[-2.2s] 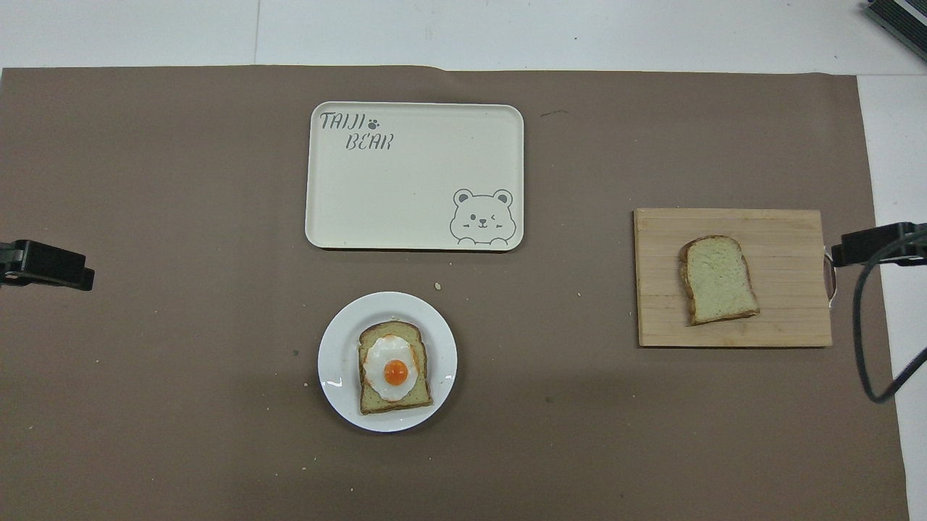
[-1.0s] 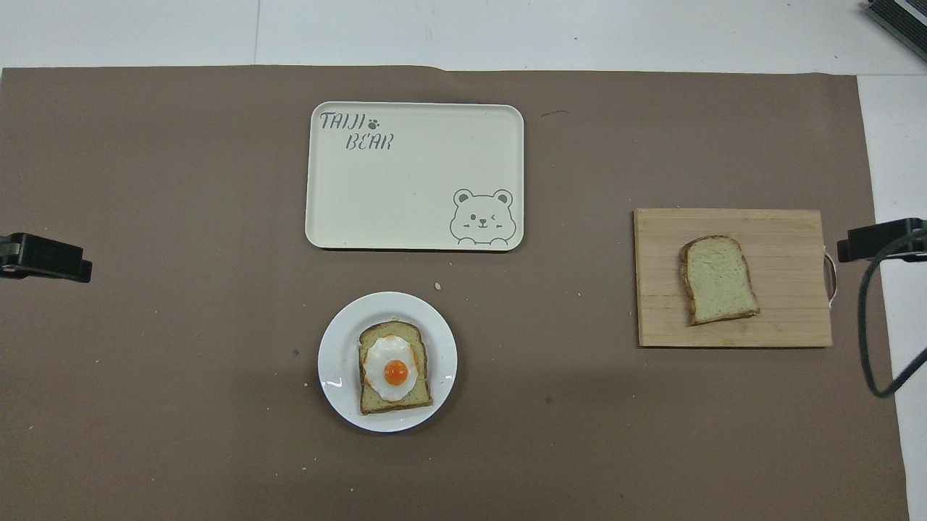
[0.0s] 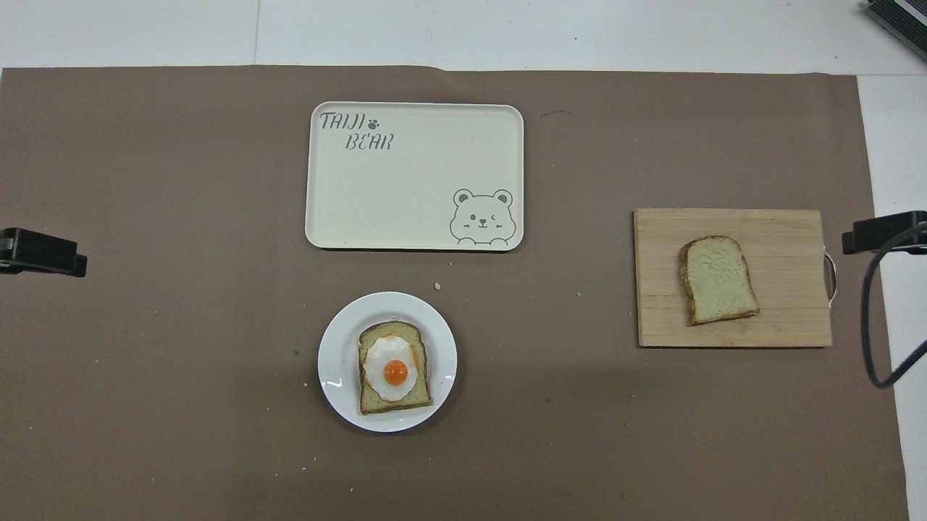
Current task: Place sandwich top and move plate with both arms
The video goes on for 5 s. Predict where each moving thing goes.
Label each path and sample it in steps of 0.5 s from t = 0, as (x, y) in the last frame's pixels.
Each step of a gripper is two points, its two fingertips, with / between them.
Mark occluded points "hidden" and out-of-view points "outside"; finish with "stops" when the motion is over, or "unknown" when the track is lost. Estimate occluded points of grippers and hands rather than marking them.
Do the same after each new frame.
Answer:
robot's right gripper: outside/(850, 243) outside/(850, 242) outside/(846, 245) outside/(864, 251) outside/(845, 268) (862, 258)/(797, 259) (818, 235)/(764, 237) (794, 233)/(744, 238) (763, 249)/(721, 260) (756, 265)/(716, 276) (749, 277)/(722, 284)

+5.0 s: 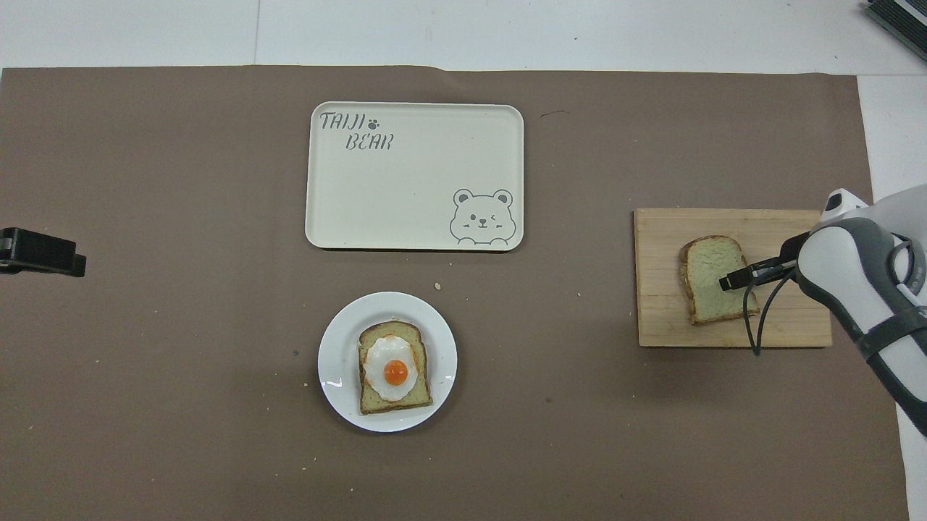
plain bread slice: (718, 279) (715, 280) (713, 281) (724, 277) (712, 282) (642, 295) (555, 301) (480, 315) (426, 335) (390, 353) (386, 356)
robot's left gripper: (74, 264)/outside (74, 264)/outside (74, 264)/outside (74, 264)/outside (74, 264)/outside (74, 264)/outside (76, 265)/outside (88, 266)/(2, 268) (99, 267)/(17, 269) (105, 267)/(30, 270) (111, 276)/(62, 275)
robot's right gripper: (749, 277)/(722, 284) (741, 279)/(734, 281) (739, 280)/(737, 280) (752, 274)/(750, 275) (742, 280)/(740, 280) (671, 292)/(669, 292) (586, 296)/(583, 296) (510, 317)/(507, 317) (443, 343)/(440, 343) (420, 358)/(417, 358) (413, 358)/(411, 358)

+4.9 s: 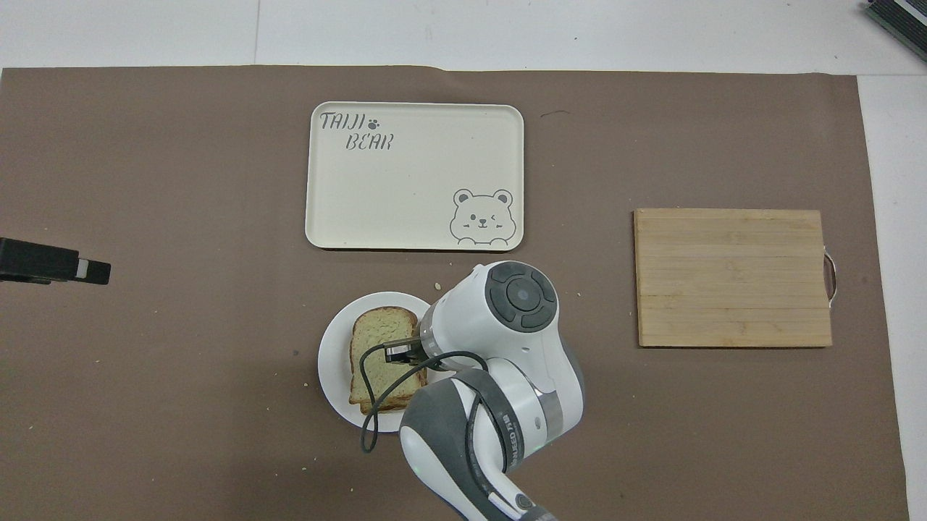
plain bread slice: (387, 356) (385, 356) (385, 356) (385, 356) (385, 356) (385, 356) (382, 344) (376, 318) (373, 258) (382, 194) (395, 170)
round white plate: (387, 362) (387, 362) (387, 362) (387, 362) (387, 362) (387, 362) (385, 351) (380, 325) (377, 267) (385, 204) (396, 180)
toast with fried egg: (394, 368) (394, 368) (394, 368) (394, 368) (394, 368) (394, 368) (392, 356) (386, 331) (383, 273) (392, 210) (403, 184)
robot's left gripper: (101, 272)/(45, 273) (136, 279)/(97, 278) (183, 299)/(147, 295) (281, 327)/(249, 324) (319, 349)/(295, 346) (336, 367)/(322, 364) (344, 364)/(342, 363) (332, 333)/(331, 333) (327, 271)/(326, 272) (334, 209)/(333, 210) (349, 188)/(348, 189)
robot's right gripper: (414, 358)/(411, 358) (412, 358)/(407, 358) (453, 320)/(405, 325) (542, 262)/(484, 267) (637, 270)/(572, 271) (765, 281)/(696, 279) (839, 285)/(769, 282) (888, 259)/(809, 255) outside/(873, 231) outside/(882, 246) outside/(878, 247)

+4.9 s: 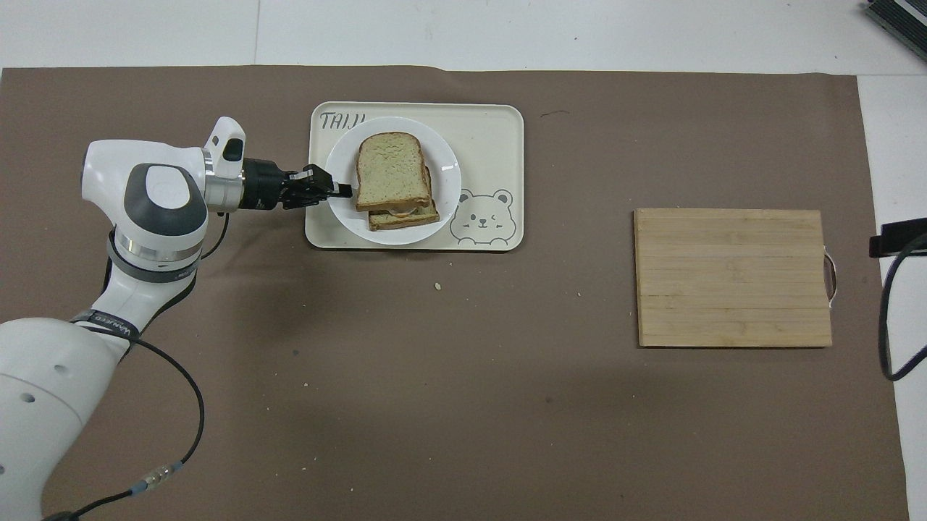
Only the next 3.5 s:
robot's left gripper: (346, 190)/(345, 191) (364, 179)/(360, 182) (346, 156)/(320, 173) (303, 152)/(263, 167) (216, 171)/(157, 177) (123, 213)/(46, 216) (87, 239)/outside (89, 240)/(2, 240)
robot's right gripper: outside/(878, 246) outside/(868, 247) outside/(868, 246) outside/(855, 246) outside/(857, 247) outside/(864, 247) stops

